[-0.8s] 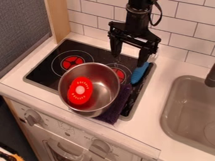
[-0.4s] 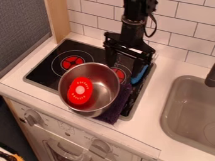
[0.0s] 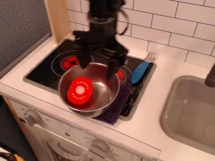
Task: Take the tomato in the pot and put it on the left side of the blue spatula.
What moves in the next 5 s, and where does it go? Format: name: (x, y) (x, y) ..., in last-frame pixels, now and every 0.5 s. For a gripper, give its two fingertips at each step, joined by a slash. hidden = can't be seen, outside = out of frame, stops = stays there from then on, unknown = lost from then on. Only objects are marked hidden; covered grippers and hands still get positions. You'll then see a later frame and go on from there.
red tomato half: (80, 91) (82, 94) (85, 98) (87, 101) (86, 102) (87, 103) (90, 104) (91, 103) (91, 93) (93, 69) (103, 52)
black robot gripper: (84, 68)/(109, 78) (87, 65)/(107, 72) (91, 62)/(104, 66) (95, 59)/(101, 60) (95, 70)/(104, 71) (91, 83)/(107, 86) (86, 96)/(109, 100) (85, 100)/(107, 105) (86, 91)/(104, 94) (89, 65)/(106, 68) (99, 49)/(115, 52)

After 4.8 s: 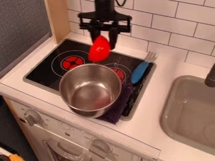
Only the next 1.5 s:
red tomato half: (99, 49) (109, 55) (118, 61) (119, 61)
black robot gripper: (96, 46)/(112, 49) (103, 53)/(120, 55) (111, 59)/(128, 62) (108, 51)/(131, 54)

